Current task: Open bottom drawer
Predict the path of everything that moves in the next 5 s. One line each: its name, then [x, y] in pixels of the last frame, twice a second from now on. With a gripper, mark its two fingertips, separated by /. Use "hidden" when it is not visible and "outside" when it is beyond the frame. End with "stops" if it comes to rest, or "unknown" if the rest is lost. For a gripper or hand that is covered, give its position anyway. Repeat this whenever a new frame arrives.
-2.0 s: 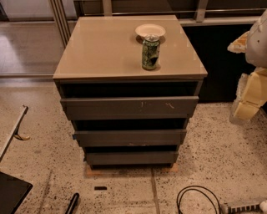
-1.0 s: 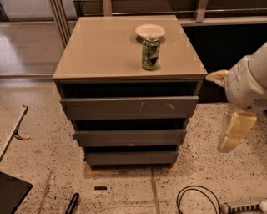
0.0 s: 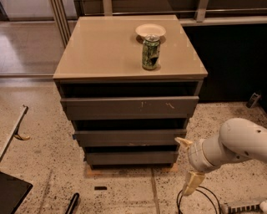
robot gripper: [175, 139]/[184, 194] [175, 136]/[181, 191] [172, 139]/[180, 191] [170, 146]/[178, 195] [170, 158]/[177, 203] [167, 164]/[172, 204] [160, 166]/[161, 201] [156, 165]/[154, 198] [156, 164]/[153, 197] [157, 156]/[151, 188] [156, 147]/[149, 176]

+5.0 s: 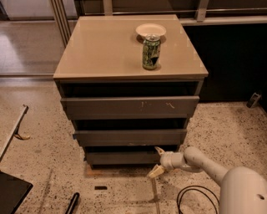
gray bottom drawer: [131, 155] [131, 155] [131, 155] [131, 155] [131, 155] [131, 156] [131, 156] [131, 157] [131, 159] [131, 161] [131, 163]
robot gripper: [156, 147]/[149, 176] [157, 144]/[147, 171] [156, 143]/[146, 168] [156, 143]/[146, 168] [155, 144]/[146, 169] [153, 145]/[145, 170] [153, 145]/[145, 171] [150, 149]/[144, 166] [148, 154]/[145, 165] [148, 158]/[146, 168] [149, 160]/[146, 171]

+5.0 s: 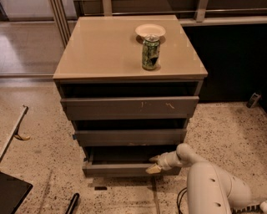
gray bottom drawer: [131, 163] [131, 164] [131, 165] [131, 167] [132, 171] [132, 174] stops
robot gripper: [149, 160]/[146, 171] [154, 158]/[148, 181] [155, 160]/[149, 188] [153, 165]/[148, 185] [153, 176]/[151, 189] [152, 184]/[153, 196] [154, 187]/[156, 205] [159, 175]/[167, 209] [160, 166]/[163, 197] [155, 165]/[156, 178] [147, 168]/[148, 171]

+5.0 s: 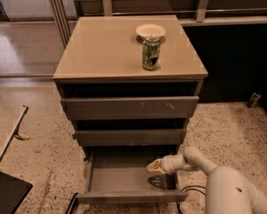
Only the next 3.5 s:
gray bottom drawer: [132, 176] [132, 176] [132, 176] [132, 176] [132, 177] [132, 180] [132, 183] [132, 183]
robot gripper: [147, 168]/[148, 171] [140, 173]/[141, 176] [138, 179]/[139, 183] [139, 183]/[141, 186] [141, 186]/[142, 189] [146, 178]/[145, 195] [151, 171]/[147, 201] [151, 169]/[149, 201]

